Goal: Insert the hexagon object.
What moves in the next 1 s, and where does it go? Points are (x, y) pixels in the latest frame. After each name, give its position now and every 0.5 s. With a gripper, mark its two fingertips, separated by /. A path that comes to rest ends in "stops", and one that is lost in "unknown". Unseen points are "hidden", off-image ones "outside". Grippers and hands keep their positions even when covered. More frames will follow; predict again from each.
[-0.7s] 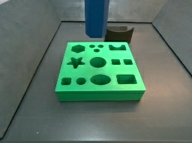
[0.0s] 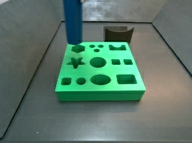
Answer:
blue hexagonal peg: (73, 18) (73, 23) (76, 29)
robot gripper: (62, 0)/(83, 2) (62, 8)/(81, 12) (66, 16)/(84, 20)

